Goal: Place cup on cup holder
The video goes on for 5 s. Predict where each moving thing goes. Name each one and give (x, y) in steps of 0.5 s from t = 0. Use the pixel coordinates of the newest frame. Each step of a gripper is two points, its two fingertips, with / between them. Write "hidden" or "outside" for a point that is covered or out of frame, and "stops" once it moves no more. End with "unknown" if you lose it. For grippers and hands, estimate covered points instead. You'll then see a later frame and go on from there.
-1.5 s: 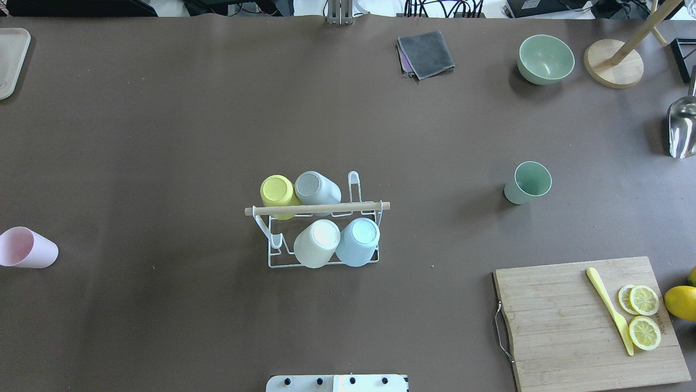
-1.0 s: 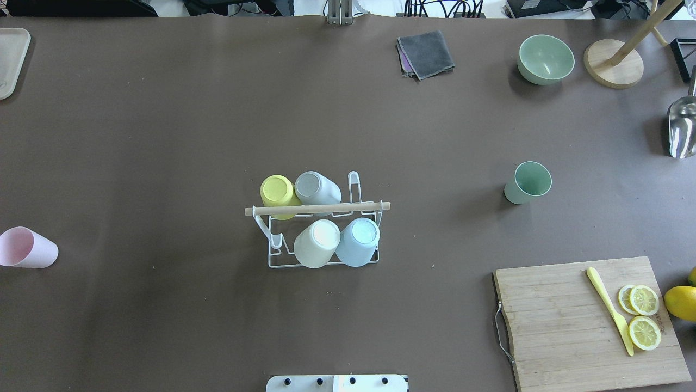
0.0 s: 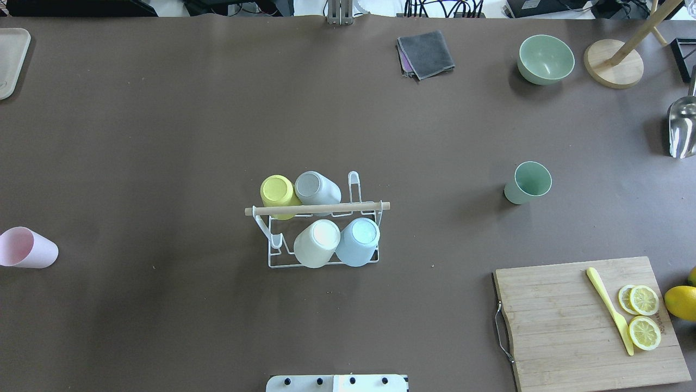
robot's left gripper: outside outside outside outside outside outside (5, 83)/(38, 119) (21, 114)/(47, 155) (15, 143)/(30, 186) (24, 152)/(28, 197) (34, 148)/(32, 194)
robot's right gripper: outside outside outside outside outside outside outside outside outside outside (682, 137)/outside

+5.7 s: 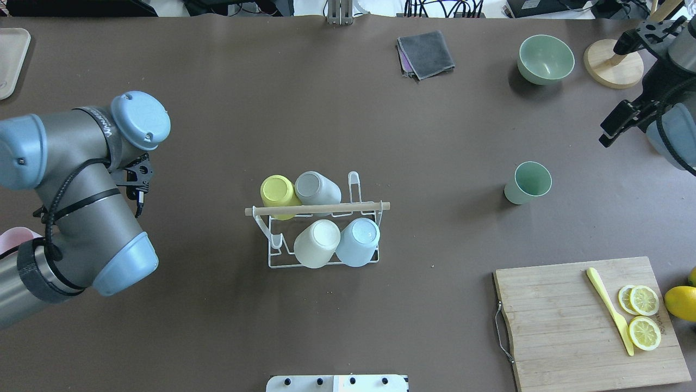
robot's left gripper: (44, 169)/(38, 214) (55, 186)/(43, 229) (28, 201)/(15, 245) (29, 203)/(18, 246) (31, 209)/(21, 252) (43, 228)/(32, 271) (45, 237)/(35, 280) (45, 238)/(34, 280) (35, 240)/(24, 282) (26, 238)/(15, 280) (16, 238)/(4, 280)
robot's right gripper: (605, 144)/(641, 130) (585, 154)/(621, 136) (553, 158)/(588, 137) (516, 139)/(549, 118) (503, 142)/(534, 119) (497, 157)/(525, 133) (498, 174)/(523, 148) (503, 177)/(523, 149) (509, 182)/(526, 154) (512, 188)/(530, 160) (514, 192)/(533, 165)

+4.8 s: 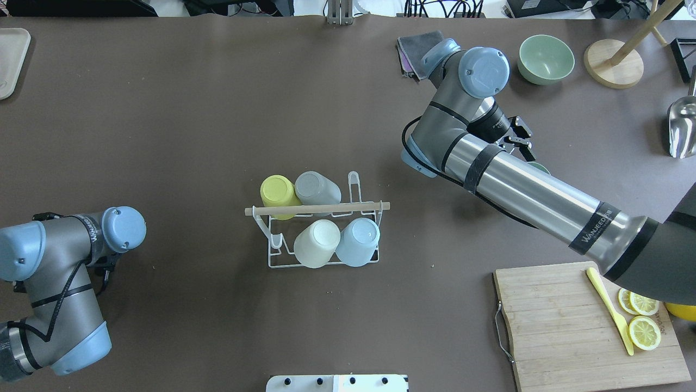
pink cup: hidden hidden hidden hidden hidden hidden hidden hidden (76, 156) (104, 153) (135, 144)
mint green cup: (529, 183) (529, 183) (529, 183) (529, 183) (529, 183) (529, 183) (523, 169) hidden (465, 89) (452, 57) (425, 52)
robot's left gripper: (20, 237)/(8, 279) (12, 240)/outside (6, 241)/outside outside outside (14, 190)/(7, 224) (56, 147)/(53, 182) (67, 133)/(66, 170) (74, 133)/(78, 171) (102, 137)/(110, 174) (142, 129)/(151, 165)
robot's right gripper: (514, 190)/(532, 162) (515, 195)/(535, 169) (516, 198)/(537, 172) (517, 199)/(538, 173) (518, 200)/(538, 175) (522, 201)/(538, 180) (519, 189)/(534, 168) (502, 148)/(515, 126) (464, 111)/(477, 90) (446, 68)/(461, 48) (417, 63)/(430, 42)

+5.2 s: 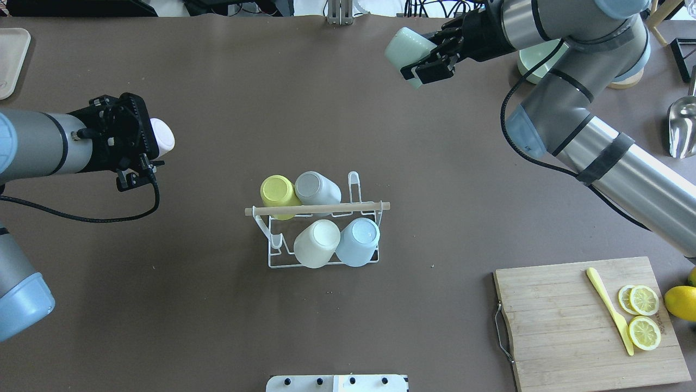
pink cup: (146, 140) (177, 171) (205, 203) (222, 233) (254, 237) (267, 247) (272, 244) (274, 239) (272, 234) stops
mint green cup: (413, 56) (383, 81) (355, 106) (347, 119) (341, 137) (335, 150) (339, 157) (346, 162) (357, 172) (359, 182) (356, 183)
robot's left gripper: (150, 125)/(161, 161) (189, 130)/(201, 170) (229, 178)/(236, 224) (243, 209)/(247, 256) (278, 214)/(280, 257) (290, 226)/(292, 267) (295, 224)/(297, 265) (295, 217)/(298, 258) (293, 211)/(297, 251) (291, 209)/(296, 249) (287, 200)/(294, 253)
robot's right gripper: (403, 72)/(417, 49) (368, 97)/(383, 73) (343, 122)/(357, 95) (338, 137)/(350, 107) (331, 157)/(341, 124) (327, 169)/(337, 137) (331, 176)/(341, 144) (337, 180)/(347, 149) (344, 184)/(354, 152) (351, 188)/(363, 146) (389, 178)/(397, 135)

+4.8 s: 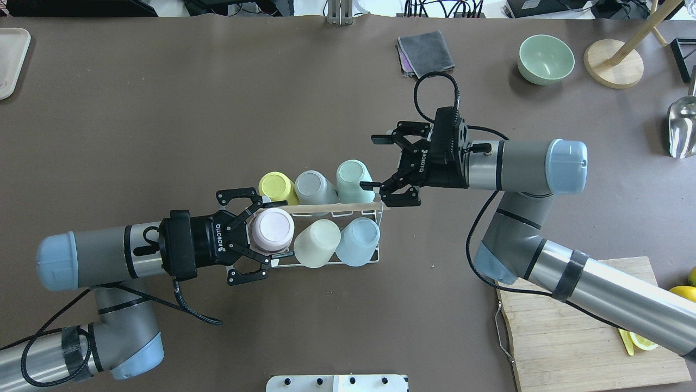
pink cup: (271, 231) (273, 236) (274, 241) stops
robot's left gripper: (290, 205)/(296, 249) (286, 200)/(294, 253) (280, 186)/(290, 240) (251, 128)/(264, 185) (188, 74)/(207, 125) (115, 93)/(141, 134) (62, 86)/(100, 121) outside/(34, 88) outside outside outside
robot's right gripper: (361, 182)/(372, 139) (433, 170)/(441, 130) (509, 149)/(523, 116) (600, 147)/(627, 126) outside outside outside outside outside outside outside

